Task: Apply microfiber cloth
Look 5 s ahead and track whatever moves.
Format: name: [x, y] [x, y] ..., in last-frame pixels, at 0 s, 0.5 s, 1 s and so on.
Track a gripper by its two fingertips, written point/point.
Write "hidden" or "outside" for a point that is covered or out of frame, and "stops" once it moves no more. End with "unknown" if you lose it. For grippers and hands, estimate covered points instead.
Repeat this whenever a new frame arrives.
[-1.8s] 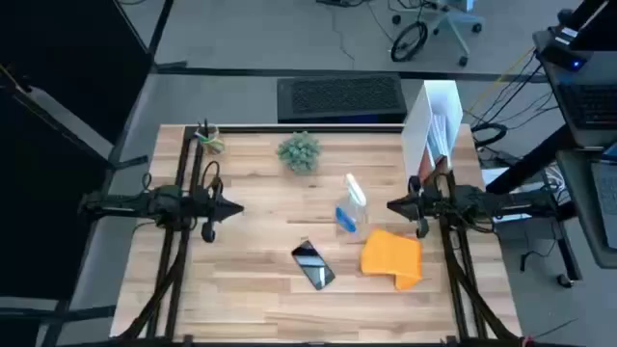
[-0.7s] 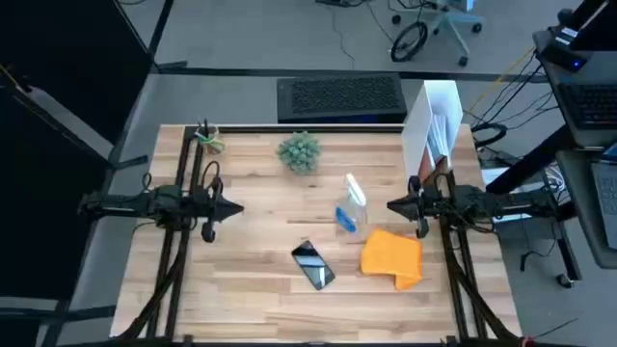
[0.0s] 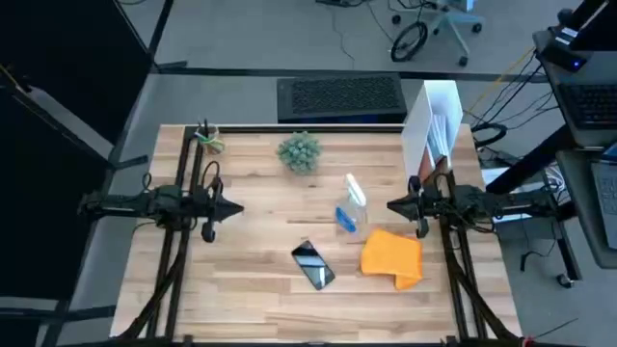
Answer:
black smartphone: [313, 265] [313, 265] [313, 265] [313, 265] [313, 265] [313, 265] [313, 265] [313, 265] [312, 263] [311, 260] [313, 245]
orange microfiber cloth: [392, 257] [392, 257] [392, 257] [392, 257] [392, 257] [392, 257] [392, 257] [388, 261] [382, 262] [376, 263] [374, 263]
clear spray bottle: [352, 205] [352, 205] [352, 205] [352, 205] [352, 205] [352, 205] [347, 204] [340, 200] stops
left gripper: [244, 207]/[244, 209] [244, 206]/[244, 208] [243, 204]/[243, 206] [245, 198]/[245, 201] [261, 224]/[266, 231] [280, 258]/[291, 271] [290, 259]/[300, 275] [293, 258]/[303, 274] [300, 257]/[304, 269] [307, 256]/[306, 265] [307, 244]/[307, 252]
right gripper: [387, 203]/[387, 206] [387, 203]/[387, 206] [387, 203]/[387, 206] [390, 199]/[390, 202] [383, 223]/[384, 227] [373, 255]/[374, 259] [350, 249]/[352, 258] [335, 253]/[338, 265] [328, 255]/[331, 268] [322, 257]/[323, 272] [339, 233]/[339, 249]

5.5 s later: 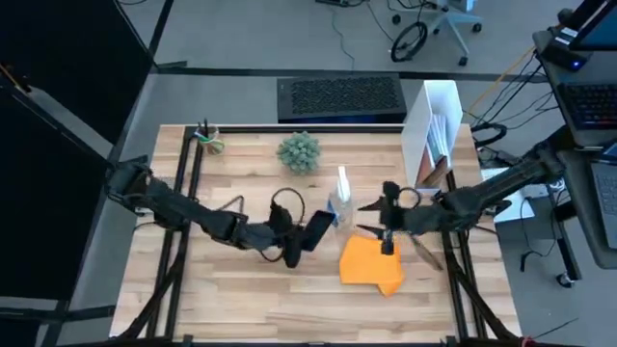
black smartphone: [315, 230] [318, 229] [319, 233] [318, 232] [317, 230] [313, 193] [309, 155] [312, 148] [320, 150] [322, 152] [328, 157]
left gripper: [307, 231]/[308, 238] [313, 229]/[313, 233] [315, 231]/[316, 235] [315, 231]/[316, 235] [315, 230]/[316, 234] [312, 194]/[312, 197] [308, 157]/[308, 161] [310, 150]/[310, 154] [318, 152]/[318, 156] [321, 154]/[321, 158] [327, 157]/[327, 161]
right gripper: [357, 209]/[356, 226] [347, 219]/[349, 229] [341, 223]/[342, 227] [339, 225]/[340, 227] [335, 222]/[336, 225] [346, 197]/[347, 210] [356, 172]/[357, 196] [348, 171]/[349, 197] [341, 171]/[343, 199] [334, 171]/[337, 198] [336, 172]/[338, 198]

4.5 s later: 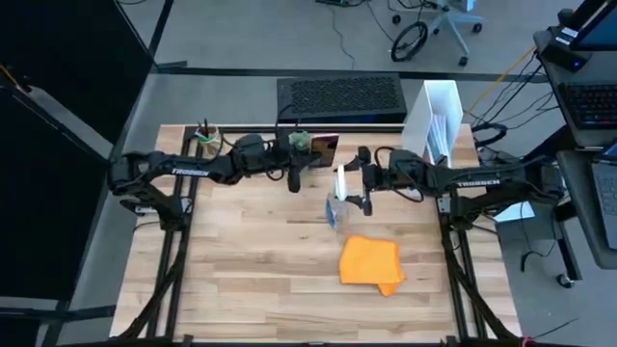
black smartphone: [322, 152] [328, 157] [331, 160] [318, 161] [300, 188] [294, 226] [293, 257] [293, 270] [293, 272] [294, 271] [298, 273]
left gripper: [321, 154]/[321, 158] [327, 157]/[327, 161] [329, 160]/[329, 164] [315, 162]/[316, 166] [296, 186]/[297, 191] [290, 222]/[291, 227] [290, 252]/[291, 259] [292, 261]/[292, 273] [282, 261]/[282, 279] [283, 261]/[283, 280] [287, 263]/[287, 282]
right gripper: [334, 171]/[337, 198] [336, 172]/[338, 198] [341, 173]/[341, 197] [356, 169]/[356, 195] [370, 188]/[371, 213] [372, 216]/[372, 237] [371, 238]/[371, 255] [367, 246]/[366, 263] [362, 250]/[360, 271] [356, 248]/[354, 272] [356, 256]/[354, 276]

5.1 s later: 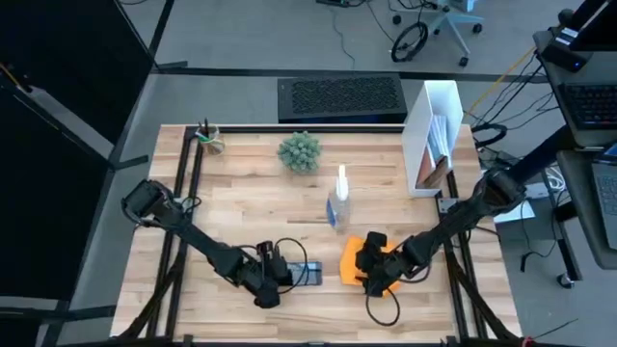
orange microfiber cloth: [371, 263] [364, 271] [319, 274] [317, 274] [320, 274] [335, 277] [346, 277] [331, 274] [340, 273] [332, 275] [322, 273]
right gripper: [357, 258]/[355, 278] [350, 270]/[350, 280] [307, 274]/[307, 280] [302, 275]/[302, 281] [304, 276]/[304, 281] [316, 277]/[316, 283] [323, 276]/[323, 282] [310, 271]/[310, 277] [316, 273]/[317, 279] [312, 275]/[312, 281] [306, 273]/[306, 279]

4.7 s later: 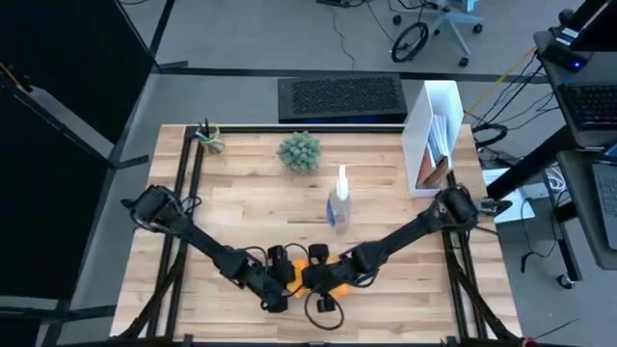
orange microfiber cloth: [318, 276] [324, 272] [329, 268] [343, 267] [361, 266] [363, 269] [361, 273] [359, 277] [353, 278] [344, 273] [331, 264]
right gripper: [303, 275]/[303, 280] [308, 272]/[308, 278] [312, 269]/[312, 275] [320, 270]/[320, 276] [329, 273]/[331, 279] [332, 275]/[334, 281] [333, 277]/[335, 283] [334, 279]/[335, 285] [332, 283]/[333, 289] [325, 278]/[326, 284] [315, 268]/[316, 273]

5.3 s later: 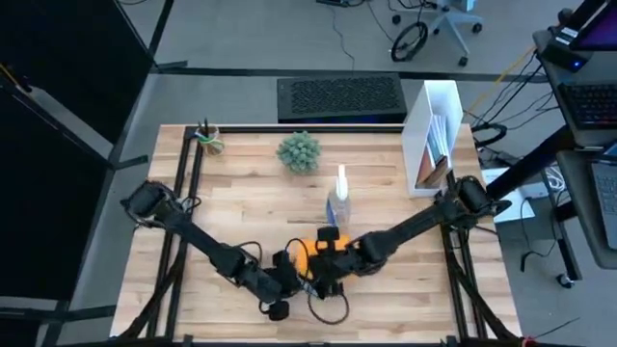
orange microfiber cloth: [324, 258] [325, 266] [326, 274] [321, 280] [335, 288] [327, 278] [325, 276] [323, 274] [323, 272] [325, 270] [335, 271]
right gripper: [309, 261]/[309, 267] [310, 268]/[310, 274] [312, 275]/[312, 281] [307, 278]/[307, 283] [315, 288]/[315, 294] [310, 275]/[310, 280] [308, 271]/[308, 277] [306, 267]/[306, 273] [306, 265]/[306, 271] [308, 263]/[308, 269] [315, 267]/[315, 273]

